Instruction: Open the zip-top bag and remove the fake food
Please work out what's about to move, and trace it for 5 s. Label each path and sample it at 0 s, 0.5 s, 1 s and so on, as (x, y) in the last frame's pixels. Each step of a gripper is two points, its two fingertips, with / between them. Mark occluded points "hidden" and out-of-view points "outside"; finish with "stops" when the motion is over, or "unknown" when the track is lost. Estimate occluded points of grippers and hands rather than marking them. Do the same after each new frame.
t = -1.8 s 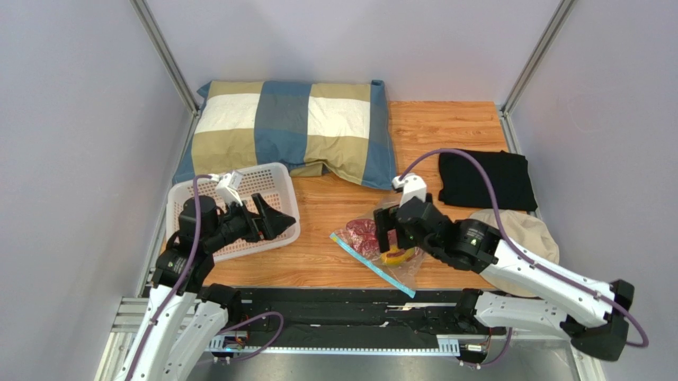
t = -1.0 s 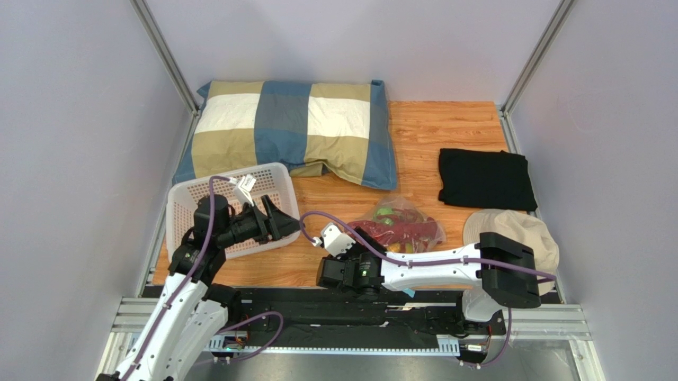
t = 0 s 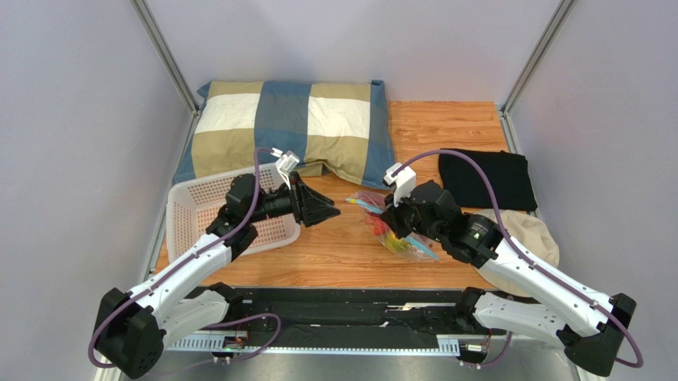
clear zip-top bag with blue zipper: (394, 226) (389, 229) (386, 231) (382, 230) stops
yellow-orange toy mango: (396, 242) (390, 246) (386, 249) hidden hidden hidden hidden hidden hidden (377, 239) (371, 244)
red toy fruit: (380, 228) (375, 232) (371, 235) hidden hidden hidden hidden hidden hidden (372, 220) (366, 223)
robot's left gripper: (334, 203)/(340, 211) (341, 205)/(346, 210) (340, 212)/(344, 208) (320, 217)/(324, 208) (323, 215)/(328, 206) (324, 207)/(329, 199) (324, 200)/(328, 195) (329, 199)/(334, 193) (332, 195)/(332, 195) (352, 184)/(352, 184) (355, 192)/(355, 192)
robot's right gripper: (382, 216)/(382, 216) (379, 217)/(380, 217) (367, 225)/(367, 225) (363, 224)/(364, 224) (354, 218)/(354, 218) (351, 216)/(351, 216) (351, 216)/(351, 216) (350, 217)/(351, 217) (350, 218)/(350, 218) (369, 198)/(389, 187) (361, 208)/(368, 189)

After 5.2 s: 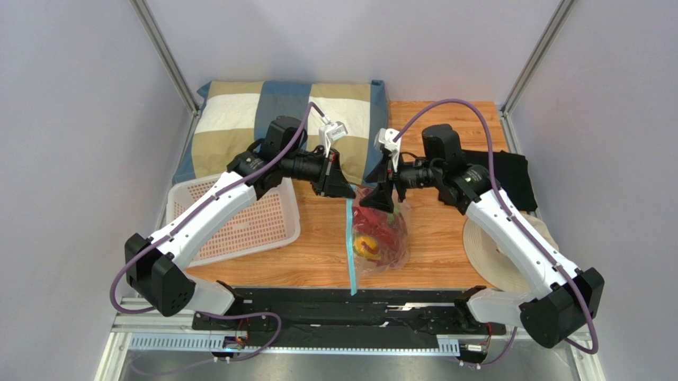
clear zip-top bag with blue zipper: (377, 234) (376, 236) (377, 237) (377, 238) (377, 246) (375, 255) (373, 259) (368, 258) (363, 256) stops
red toy lobster: (377, 228) (376, 232) (376, 234) (376, 235) (377, 241) (377, 246) (375, 251) (371, 252) stops
yellow-orange toy mango: (367, 247) (362, 245) (361, 244) (361, 245) (366, 255) (368, 268) (365, 272) (358, 268) (353, 265) stops
green toy vegetable: (393, 220) (396, 217) (398, 227) (398, 230) (398, 235) (387, 238) stops
red toy fruit: (362, 225) (359, 225) hidden hidden hidden (360, 244) (356, 248) (354, 247) hidden hidden hidden
robot's left gripper: (356, 195)/(356, 195) (356, 197)/(356, 197) (350, 195)/(350, 195) (348, 198)/(348, 198) (346, 205)/(346, 205) (345, 217)/(345, 217) (343, 220)/(343, 220) (344, 218)/(344, 218) (327, 207)/(336, 214) (334, 205)/(339, 208) (341, 204)/(342, 205)
robot's right gripper: (360, 203)/(365, 180) (356, 199)/(356, 193) (351, 193)/(351, 192) (351, 189)/(351, 189) (355, 202)/(357, 194) (349, 208)/(349, 194) (352, 210)/(355, 192) (345, 222)/(344, 207) (343, 214)/(343, 214) stops

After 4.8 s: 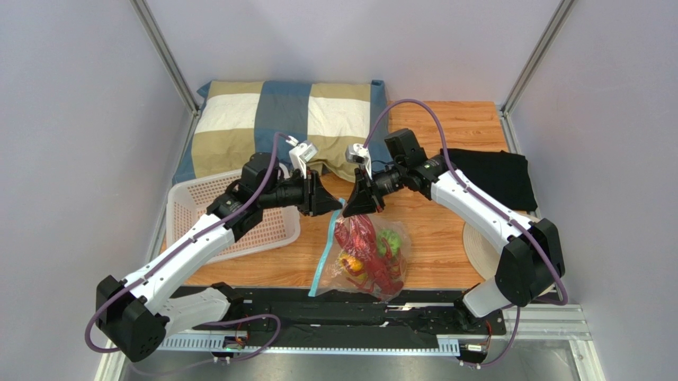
clear zip-top bag with blue zipper: (363, 256) (363, 255) (363, 255) (363, 254) (363, 253) (360, 243) (353, 227) (353, 231) stops
red toy lobster: (367, 252) (367, 251) (367, 250) (367, 250) (367, 249) (364, 240) (357, 225) (356, 228) (361, 235) stops
yellow-orange toy mango: (353, 265) (353, 264) (353, 263) (353, 261) (353, 261) (347, 254) (340, 242) (349, 253) stops
green toy vegetable: (388, 243) (388, 243) (388, 243) (389, 242) (389, 242) (384, 236) (372, 225) hidden hidden hidden hidden
robot's left gripper: (338, 203)/(342, 205) (342, 205)/(342, 205) (341, 204)/(343, 205) (340, 207)/(341, 208) (342, 207)/(342, 207) (332, 219)/(332, 219) (321, 247)/(321, 247) (333, 261)/(333, 261) stops
robot's right gripper: (343, 214)/(343, 214) (343, 213)/(343, 212) (343, 211)/(343, 211) (343, 210)/(343, 210) (343, 210)/(343, 210) (342, 199)/(342, 199) (345, 174)/(345, 174) (344, 166)/(361, 160) (326, 205)/(347, 196) (329, 223)/(349, 214) (328, 227)/(348, 216)

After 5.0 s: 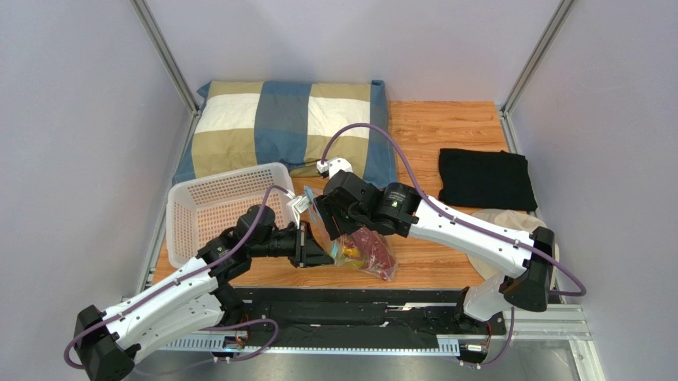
clear zip-top bag with blue zipper: (353, 236) (353, 236) (352, 239) (356, 239) (357, 238) (362, 238) (375, 236) stops
red toy lobster: (360, 236) (359, 237) (353, 240) (357, 240) (359, 240) (365, 239) (378, 237) (384, 237) (382, 238) (380, 237) (378, 232)
yellow-orange toy mango: (352, 255) (350, 255) (349, 257) (355, 258) (358, 258) (363, 257) (375, 255) (381, 254) (378, 255) (375, 255) (372, 253)
robot's left gripper: (333, 260)/(333, 260) (332, 261)/(332, 261) (319, 259)/(324, 262) (327, 229)/(328, 230) (314, 222)/(322, 220) (326, 215)/(332, 213) (337, 211)/(337, 211) (336, 226)/(340, 226) (345, 216)/(355, 215) (351, 213)/(362, 209) (359, 205)/(361, 204)
robot's right gripper: (328, 227)/(349, 215) (326, 232)/(336, 226) (339, 229)/(339, 229) (343, 221)/(343, 221) (345, 223)/(346, 223) (347, 224)/(348, 224) (366, 215)/(366, 215) (372, 215)/(373, 215) (369, 218)/(370, 218) stops

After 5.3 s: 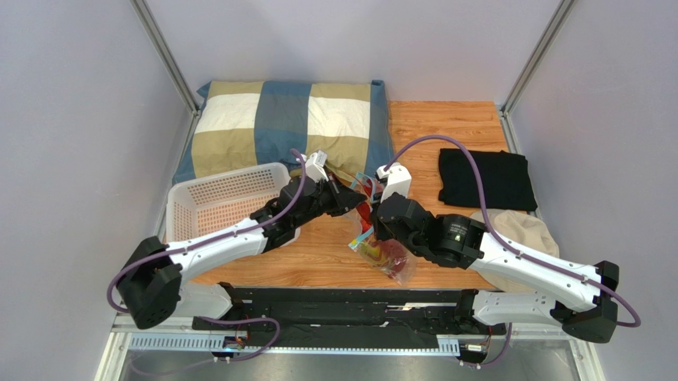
clear zip-top bag with blue zipper: (379, 232) (365, 229) (351, 222) (343, 225) (354, 229) (355, 222) (360, 225) (358, 226) (356, 227) (359, 226) (371, 219)
red toy lobster: (377, 229) (365, 220) (358, 197) (368, 184) (373, 197) (375, 184) (377, 186) (369, 175) (351, 162) (320, 167) (252, 201)
yellow-orange toy mango: (371, 251) (355, 246) (336, 249) (323, 245) (335, 250) (340, 242) (349, 247) (347, 251) (345, 256) (346, 254) (354, 253)
green toy vegetable: hidden hidden hidden (351, 211) hidden (364, 201) hidden hidden (357, 217) (359, 215) (366, 214)
red toy fruit: hidden hidden (355, 238) (347, 231) (353, 238) (352, 223) (359, 224) (355, 227) (347, 231) (350, 230) (358, 231)
robot's left gripper: (364, 196)/(364, 196) (349, 205)/(349, 205) (351, 176)/(351, 176) (360, 164)/(360, 164) (374, 180)/(374, 180) (369, 164)/(369, 164) (380, 167)/(380, 167) (359, 155)/(359, 155) (348, 141)/(348, 141) (291, 134)/(291, 134) (217, 190)/(217, 190)
robot's right gripper: (371, 216)/(371, 216) (384, 213)/(384, 213) (368, 221)/(368, 221) (373, 212)/(373, 212) (367, 212)/(367, 212) (375, 220)/(375, 220) (370, 210)/(370, 210) (377, 222)/(378, 222) (374, 224)/(374, 224) (379, 223)/(380, 222) (401, 216)/(401, 216)

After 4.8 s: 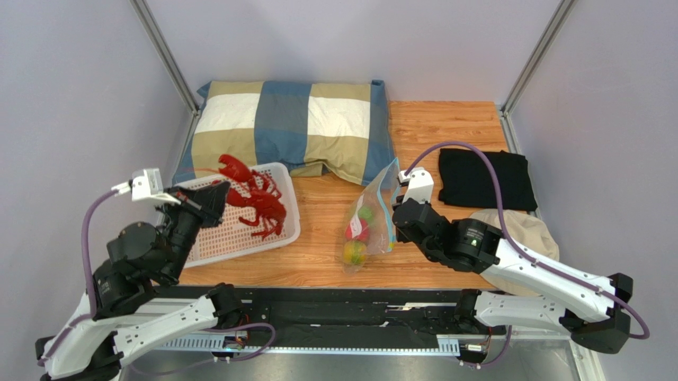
clear zip-top bag with blue zipper: (371, 219) (372, 219) (369, 219) (364, 217) (359, 219) (354, 219) (352, 226) (353, 235) (355, 243) (363, 243) (372, 243)
red toy lobster: (255, 198) (245, 208) (241, 222) (246, 228) (246, 229) (246, 231) (246, 230) (247, 224) (245, 224) stops
yellow-orange toy mango: (354, 253) (356, 253) (354, 253) (356, 252) (362, 255) (360, 254) (360, 252) (364, 257) (364, 262) (369, 263) (377, 267)
green toy vegetable: (367, 214) (366, 215) (363, 215) (359, 214) (352, 217) (349, 218) hidden hidden (363, 223) (372, 222) (382, 226)
red toy fruit: (358, 231) (359, 231) (357, 230) (356, 230) (356, 233) (353, 233) (344, 234) (347, 244) (349, 245) (354, 245) (366, 244)
robot's left gripper: (228, 180)/(228, 180) (225, 195)/(225, 195) (203, 218)/(224, 194) (218, 205)/(242, 193) (347, 182)/(355, 183) (352, 195)/(353, 195) (336, 216)/(347, 216) (332, 236)/(350, 237) (335, 246)/(356, 249) (349, 238)/(366, 241) (364, 242)/(382, 243)
robot's right gripper: (397, 217)/(398, 217) (401, 216)/(401, 216) (394, 219)/(395, 219) (388, 211)/(388, 210) (380, 203)/(381, 203) (367, 204)/(367, 204) (345, 207)/(345, 207) (348, 216)/(348, 216) (359, 227)/(359, 227) (377, 236)/(377, 235) (396, 239)/(396, 239)

